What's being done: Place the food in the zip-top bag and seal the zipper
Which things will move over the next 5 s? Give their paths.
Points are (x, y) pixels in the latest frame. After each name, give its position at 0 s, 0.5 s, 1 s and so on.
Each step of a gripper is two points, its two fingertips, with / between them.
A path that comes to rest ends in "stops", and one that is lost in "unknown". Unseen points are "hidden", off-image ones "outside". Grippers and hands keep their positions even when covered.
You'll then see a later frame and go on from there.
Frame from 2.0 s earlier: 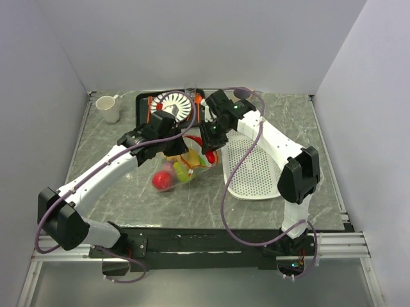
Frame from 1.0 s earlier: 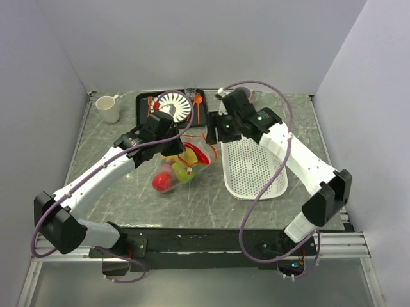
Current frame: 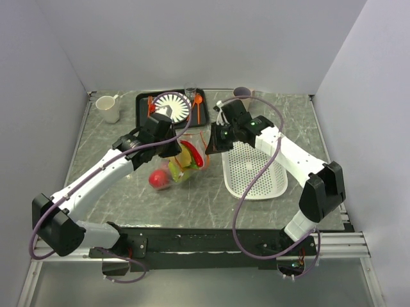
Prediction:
red chili pepper: (194, 152) (186, 150) (187, 158) (192, 160) (196, 158) (198, 154) stops
red apple: (158, 178) (163, 179) (158, 175) (158, 174) (162, 175) (164, 174) (165, 174) stops
yellow lemon: (183, 157) (171, 154) (171, 155) (174, 154) (178, 153) (182, 150) stops
orange fruit: (168, 153) hidden hidden hidden hidden (173, 147) stops
purple onion: (165, 166) (164, 166) (163, 164) (165, 163) (167, 163) hidden hidden (171, 159) stops
green pepper: (191, 161) (184, 154) (190, 159) (191, 161) (191, 160) (192, 159) stops
robot's left gripper: (181, 149)/(181, 149) (145, 139)/(145, 138) (171, 143)/(171, 143) (189, 150)/(189, 150) (189, 156)/(199, 156) (177, 173)/(193, 167) (182, 180)/(190, 166) (186, 180)/(188, 167) (188, 184)/(189, 172) (190, 180)/(191, 172) (190, 175)/(190, 175)
robot's right gripper: (206, 153)/(206, 153) (188, 138)/(188, 138) (189, 153)/(189, 153) (203, 156)/(203, 156) (211, 149)/(211, 149) stops

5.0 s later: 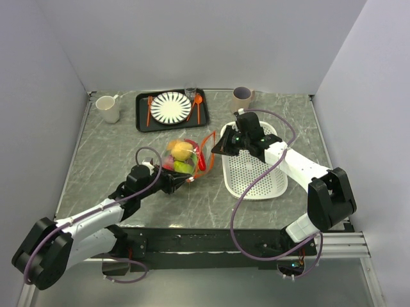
robot's right gripper: (213, 150)/(213, 150) (212, 148)/(221, 152) (201, 167)/(211, 172) (188, 179)/(196, 183) (186, 180)/(191, 183) (186, 182)/(191, 185) (187, 181)/(191, 183) (189, 177)/(193, 180) stops

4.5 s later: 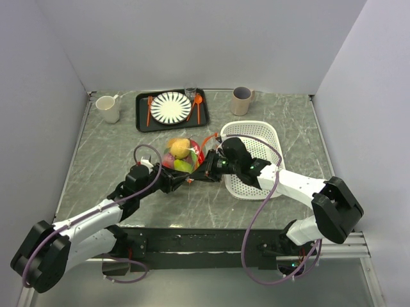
robot's left gripper: (188, 176)/(189, 174) (188, 176)/(188, 176) (190, 177)/(190, 177) (189, 177)/(189, 177) (188, 178)/(188, 178) (185, 180)/(185, 180) (182, 178)/(182, 178) (178, 175)/(178, 175) (174, 173)/(174, 173) (172, 174)/(173, 172) (184, 177)/(190, 164)
robot's right gripper: (191, 176)/(191, 177) (191, 177)/(191, 177) (192, 176)/(193, 177) (194, 174)/(195, 175) (198, 169)/(199, 170) (204, 164)/(204, 165) (206, 160)/(207, 160) (207, 155)/(208, 156) (208, 148)/(209, 149) (212, 144)/(213, 145) (212, 144)/(213, 144)

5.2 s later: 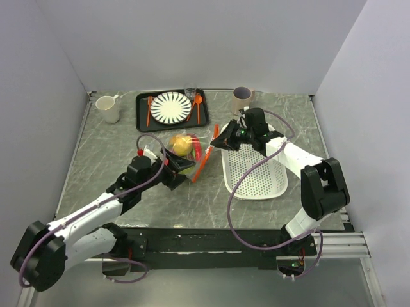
clear zip-top bag with orange zipper: (187, 155) (188, 154) (189, 153) (187, 156) (183, 161) (182, 164) stops
red chili pepper: (197, 148) (198, 148) (199, 148) (195, 151) (191, 155) (189, 158) (188, 160) (188, 161) (188, 163) (188, 162) (186, 160)
red apple: (165, 168) (166, 166) (167, 165) (165, 168) (160, 171) (158, 173) (156, 174) (155, 174) (155, 174) (155, 173) (155, 169)
green pear: (183, 165) (184, 163) (185, 161) (180, 163) (175, 167) (173, 169) (172, 172) (171, 173) (172, 174) (173, 173) (172, 171)
yellow lemon: (183, 145) (184, 145) (184, 144) (181, 148) (178, 151) (176, 153) (175, 154) (175, 155) (176, 157) (176, 155) (175, 153)
orange fruit: (177, 141) (179, 141) (181, 142) (182, 144) (178, 148) (177, 149) stops
purple onion: (172, 155) hidden hidden hidden (170, 159) (168, 160) stops
green pepper: (194, 152) (195, 151) (196, 151) (195, 153) (195, 156) (193, 160) (192, 163) (192, 164) (192, 166) (193, 164) (193, 162)
robot's left gripper: (188, 176)/(194, 163) (190, 175)/(196, 162) (195, 165)/(195, 165) (188, 169)/(188, 169) (183, 178)/(183, 178) (180, 178)/(180, 178) (179, 182)/(179, 182) (179, 183)/(179, 183) (178, 186)/(178, 186) (178, 188)/(183, 179) (168, 181)/(179, 168)
robot's right gripper: (212, 143)/(213, 144) (211, 143)/(212, 144) (210, 143)/(211, 144) (209, 145)/(210, 146) (207, 147)/(208, 148) (210, 142)/(211, 144) (211, 137)/(212, 139) (212, 138)/(213, 139) (214, 131)/(217, 133) (224, 129)/(235, 133) (234, 136)/(246, 140)

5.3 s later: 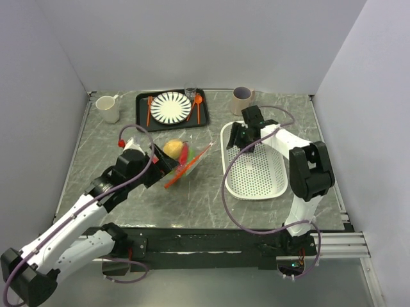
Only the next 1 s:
red chili pepper: (184, 156) (188, 155) (191, 161)
white perforated basket: (254, 160) (245, 161) (244, 162)
robot's left gripper: (163, 174)/(178, 163) (173, 176)/(190, 169) (166, 169)/(185, 163)
robot's right gripper: (227, 149)/(239, 152) (216, 159)/(228, 161) (232, 139)/(246, 144)

